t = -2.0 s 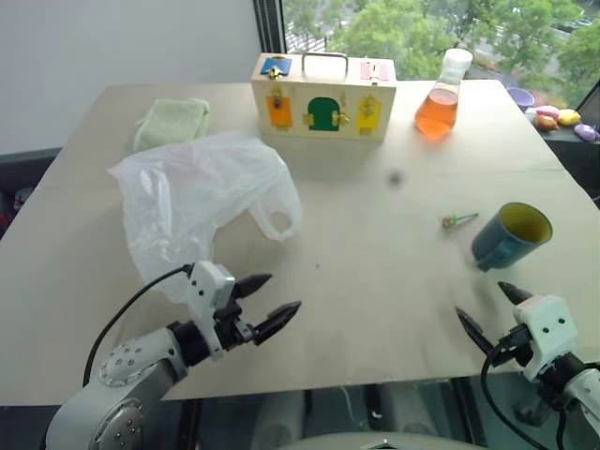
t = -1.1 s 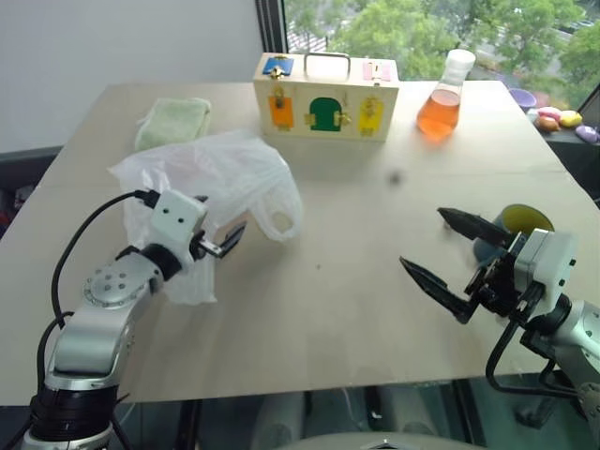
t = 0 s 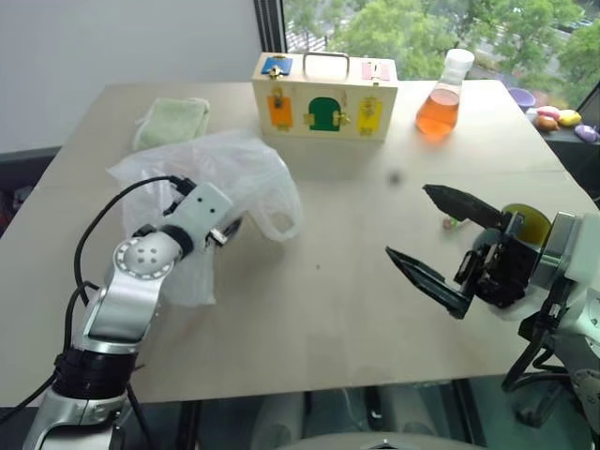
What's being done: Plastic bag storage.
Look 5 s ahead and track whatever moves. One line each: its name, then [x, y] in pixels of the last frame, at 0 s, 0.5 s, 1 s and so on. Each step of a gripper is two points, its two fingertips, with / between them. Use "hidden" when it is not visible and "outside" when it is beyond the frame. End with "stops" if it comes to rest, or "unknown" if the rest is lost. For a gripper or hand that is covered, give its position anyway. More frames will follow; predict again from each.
white plastic bag: [200, 202] [210, 190] [236, 186] [252, 190] [264, 195] [265, 193] [255, 194] [246, 171] [228, 156] [245, 175] [258, 181]
left gripper: [216, 194]/[243, 217] [219, 188]/[223, 191] [234, 168]/[247, 177] [240, 167]/[263, 184] [255, 173]/[276, 192] [251, 174]/[275, 186] [268, 188]/[274, 192] [248, 122]/[251, 126] [247, 155]/[247, 170] [251, 142]/[256, 155] [253, 146]/[259, 160]
right gripper: [385, 247]/[423, 187] [387, 240]/[427, 188] [382, 242]/[418, 190] [378, 239]/[413, 183] [380, 249]/[415, 193] [382, 256]/[419, 202] [382, 253]/[420, 200] [397, 249]/[423, 205] [417, 245]/[438, 202] [427, 237]/[456, 203] [454, 245]/[490, 211]

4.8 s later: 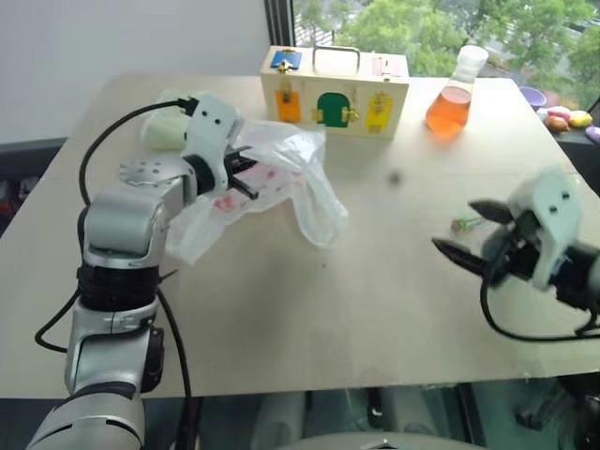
white plastic bag: [256, 181] [260, 180] [262, 180] [263, 180] [259, 181] [259, 180] [255, 174] [276, 189] [286, 204] [286, 209] [290, 207]
blue mug with yellow interior: [512, 236] [512, 236] [512, 236] [512, 236] [512, 236] [506, 221] [349, 214] [329, 184] [292, 192] hidden hidden
left gripper: [251, 147]/[258, 161] [255, 145]/[261, 159] [254, 147]/[260, 161] [256, 148]/[262, 161] [252, 147]/[259, 159] [253, 147]/[262, 159] [266, 123]/[269, 127] [288, 134]/[290, 138] [302, 143]/[305, 147] stops
right gripper: [432, 239]/[469, 203] [487, 254]/[521, 223] [512, 272]/[547, 246] [480, 265]/[524, 252] [481, 247]/[505, 244] [483, 240]/[493, 237] [363, 257]/[373, 239] [319, 216]/[328, 206] [279, 209]/[284, 194] [293, 217]/[302, 171] [360, 210]/[381, 160]

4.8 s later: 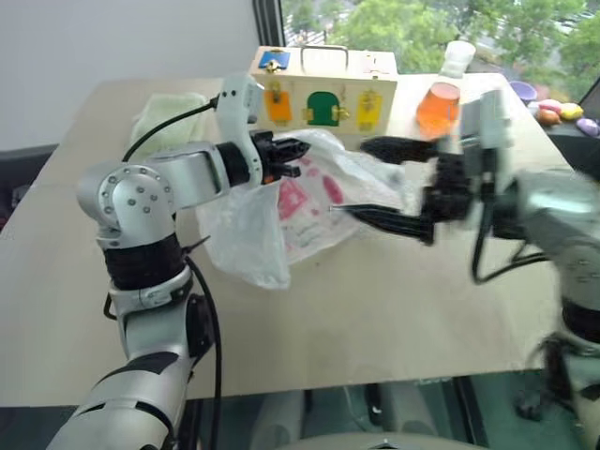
white plastic bag: [291, 206] [290, 209] [290, 211] [291, 209] [284, 204] [286, 195] [308, 183] [317, 176] [318, 176] [312, 182] [310, 189]
small green lollipop: hidden hidden [454, 223] [414, 219] [321, 163] hidden hidden hidden hidden [293, 171] hidden
left gripper: [307, 143]/[310, 146] [296, 146]/[299, 150] [288, 148]/[291, 152] [291, 145]/[293, 149] [290, 139]/[293, 143] [286, 141]/[289, 144] [304, 141]/[306, 145] [320, 139]/[323, 143] [319, 141]/[321, 145] [294, 168]/[296, 174] [268, 279]/[271, 297]
right gripper: [333, 207]/[359, 145] [400, 214]/[415, 181] [450, 223]/[455, 215] [411, 226]/[413, 221] [318, 177]/[326, 168] [316, 189]/[345, 162] [334, 195]/[366, 157] [326, 197]/[354, 157] [401, 164]/[439, 146] [418, 169]/[424, 165] [408, 180]/[415, 175]

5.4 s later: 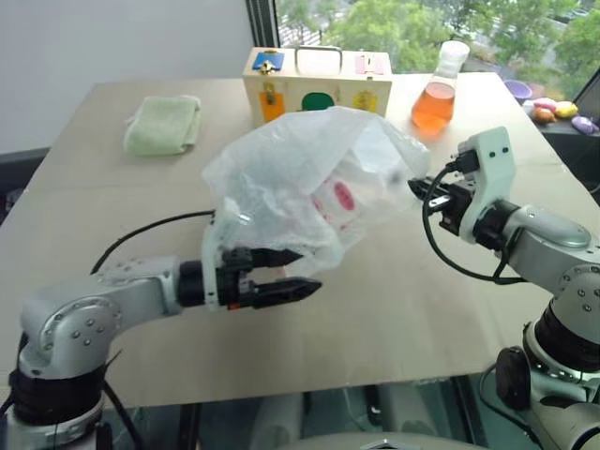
white plastic bag: [309, 185] [309, 182] [306, 183] [313, 183] [309, 184] [308, 182] [307, 180] [307, 147] [307, 66] [361, 127] [361, 192]
left gripper: [304, 255]/[322, 284] [317, 244]/[337, 273] [323, 233]/[346, 263] [301, 209]/[322, 232] [323, 213]/[340, 247] [309, 210]/[327, 232] [316, 228]/[321, 243] [328, 186]/[332, 190] outside [205, 43]/[210, 49] [270, 216]/[273, 219]
right gripper: [408, 182]/[414, 178] [405, 183]/[411, 180] [403, 184]/[410, 181] [397, 184]/[403, 180] [391, 183]/[397, 179] [388, 183]/[395, 179] [386, 183]/[393, 179] [415, 129]/[421, 127] [481, 0]/[487, 0] [503, 64]/[508, 58] [438, 275]/[444, 271]

